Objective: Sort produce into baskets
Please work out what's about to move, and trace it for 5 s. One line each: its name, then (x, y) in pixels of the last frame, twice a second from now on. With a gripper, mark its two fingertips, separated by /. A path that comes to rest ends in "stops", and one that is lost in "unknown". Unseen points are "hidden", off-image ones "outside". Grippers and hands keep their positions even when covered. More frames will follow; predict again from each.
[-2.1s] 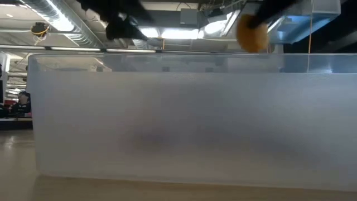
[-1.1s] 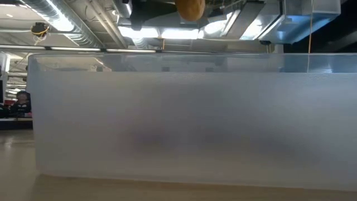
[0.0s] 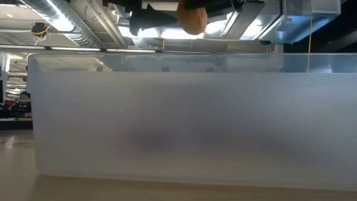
orange-brown potato: (192, 16) (191, 27) (189, 39) (188, 44) (174, 47) (155, 51) hidden hidden hidden hidden hidden
robot's left gripper: (177, 20)/outside (173, 31)/(185, 4) (171, 48)/(186, 22) (178, 56)/(192, 31) (176, 52)/(184, 39) (129, 58)/(138, 53) (108, 83)/(117, 84) (111, 99)/(118, 101) (110, 96)/(120, 100) (110, 94)/(120, 96) (109, 94)/(119, 97)
robot's right gripper: (193, 3)/(196, 8) (191, 22)/(194, 24) (188, 28)/(192, 29) (186, 32)/(189, 33) (191, 20)/(197, 25) (250, 20)/(248, 31) (282, 66)/(278, 73) (292, 80)/(288, 85) (345, 75)/(322, 88) outside outside

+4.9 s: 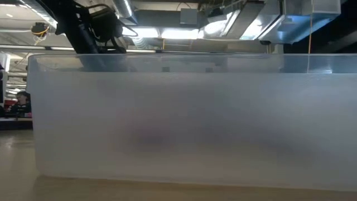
dark eggplant: hidden hidden hidden hidden (291, 13) (285, 36) (273, 83) (271, 142) stops
robot's right gripper: outside outside outside outside outside (251, 30)/(247, 38) (245, 59)/(239, 71) (283, 2)/(258, 49) outside outside outside

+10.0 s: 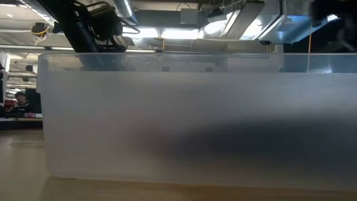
robot's left gripper: (111, 94)/(119, 97) (110, 94)/(119, 97) (111, 94)/(120, 97) (111, 94)/(120, 97) (112, 94)/(119, 97) (119, 69)/(124, 66) (108, 40)/(108, 40) (104, 55)/(103, 55) (99, 54)/(99, 54) (93, 51)/(93, 51) (94, 50)/(94, 50)
robot's right gripper: outside (257, 65)/(264, 62) (231, 83)/(241, 82) (235, 104)/(247, 104) (237, 109)/(252, 109) (234, 75)/(247, 82) (233, 49)/(233, 50) (238, 46)/(238, 50) (258, 47)/(258, 47) (273, 58)/(273, 58) (274, 62)/(274, 62)

